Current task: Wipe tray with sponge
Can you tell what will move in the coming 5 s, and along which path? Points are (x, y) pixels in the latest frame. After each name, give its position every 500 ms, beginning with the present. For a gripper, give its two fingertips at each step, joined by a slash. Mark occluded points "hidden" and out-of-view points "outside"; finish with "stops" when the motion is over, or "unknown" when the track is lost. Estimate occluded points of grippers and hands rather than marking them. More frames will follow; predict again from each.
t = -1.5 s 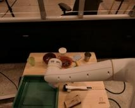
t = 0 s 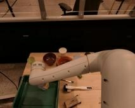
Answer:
light blue sponge: (43, 87) (43, 87) (43, 86) (43, 86) (43, 85) (43, 84) (42, 84) (42, 86) (43, 87) (45, 87) (42, 91)
robot's right gripper: (42, 86)/(41, 85) (42, 86)/(41, 85) (41, 85)/(41, 85) (41, 85)/(40, 84) (42, 84)/(42, 83) (43, 83)/(42, 83) (42, 84)/(41, 83) (42, 85)/(41, 85) (43, 87)/(42, 87) (45, 87)/(44, 87) (41, 88)/(40, 88)

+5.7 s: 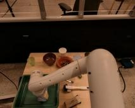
light blue sponge: (42, 99) (47, 94) (44, 89) (38, 93) (42, 97) (46, 93) (46, 90) (40, 91) (44, 96) (50, 90) (44, 89)
robot's right gripper: (40, 99)/(39, 98) (47, 94)/(46, 93) (42, 88)/(41, 88) (36, 93)/(35, 93) (39, 98)/(38, 98) (48, 94)/(47, 94) (45, 87)/(44, 87) (38, 91)/(37, 91) (43, 96)/(42, 96) (48, 89)/(47, 89) (42, 88)/(41, 88)

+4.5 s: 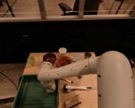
light blue sponge: (50, 90) (44, 89) (43, 88) stops
robot's right gripper: (48, 89)/(47, 89) (42, 88)/(41, 88) (41, 88)/(40, 88) stops

